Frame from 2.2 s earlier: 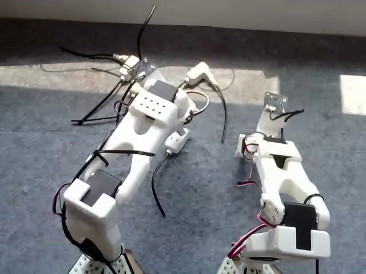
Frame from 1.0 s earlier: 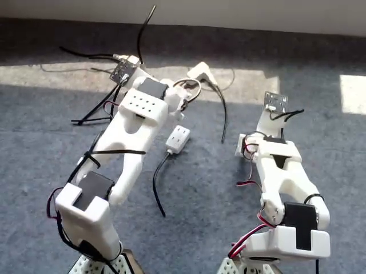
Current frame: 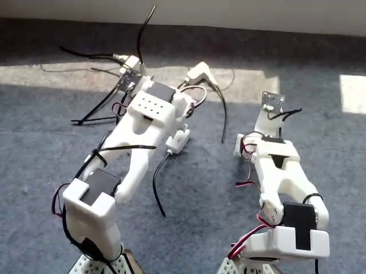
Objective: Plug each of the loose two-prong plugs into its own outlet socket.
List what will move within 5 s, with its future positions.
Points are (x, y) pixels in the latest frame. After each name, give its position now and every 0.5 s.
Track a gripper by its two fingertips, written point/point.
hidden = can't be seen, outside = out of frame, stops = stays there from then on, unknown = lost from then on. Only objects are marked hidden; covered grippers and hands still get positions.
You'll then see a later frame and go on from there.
white outlet socket with black cord: (177, 140) (177, 140) (177, 140) (177, 140) (169, 147) (160, 154) (151, 160) stops
white two-prong plug with black cord: (181, 127) (180, 130) (179, 132) (179, 132) (172, 139) (165, 146) (158, 152) stops
left gripper: (177, 130)/(185, 124) (176, 132)/(184, 127) (174, 134)/(183, 128) (174, 134)/(183, 128) (164, 138)/(175, 135) (153, 142)/(167, 141) (143, 146)/(160, 147) (135, 87)/(156, 95) (134, 102)/(134, 121) (148, 146)/(145, 168) (151, 151)/(149, 172)

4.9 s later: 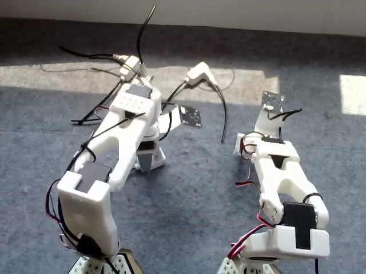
white outlet socket with black cord: (151, 160) (156, 152) hidden hidden (173, 74) (173, 71) stops
white two-prong plug with black cord: (158, 152) (165, 145) hidden hidden (185, 70) stops
left gripper: (150, 152)/(148, 174) (154, 145)/(154, 165) (164, 115)/(170, 131) (168, 88)/(178, 102) (165, 74)/(176, 86) (154, 68)/(173, 82) (116, 27)/(153, 36) (86, 119)/(130, 128) (91, 153)/(119, 159) (105, 159)/(117, 157) (117, 173)/(126, 173)
right gripper: (249, 156)/(256, 156) (249, 156)/(256, 156) (249, 156)/(256, 156) (249, 156)/(256, 156) (249, 156)/(256, 156) (249, 156)/(256, 156) (249, 156)/(256, 156) (249, 156)/(256, 156) (243, 159)/(250, 160) (235, 164)/(243, 165) (233, 177)/(240, 176)

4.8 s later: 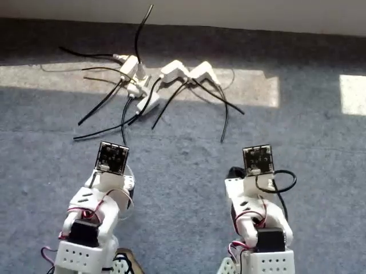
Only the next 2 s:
left gripper: (114, 163)/(124, 163) (122, 187)/(129, 188) (118, 186)/(125, 187) (114, 186)/(121, 186) (112, 186)/(119, 186)
right gripper: (233, 168)/(240, 168) (232, 190)/(240, 189) (235, 190)/(242, 189) (237, 190)/(245, 189) (239, 190)/(246, 190)

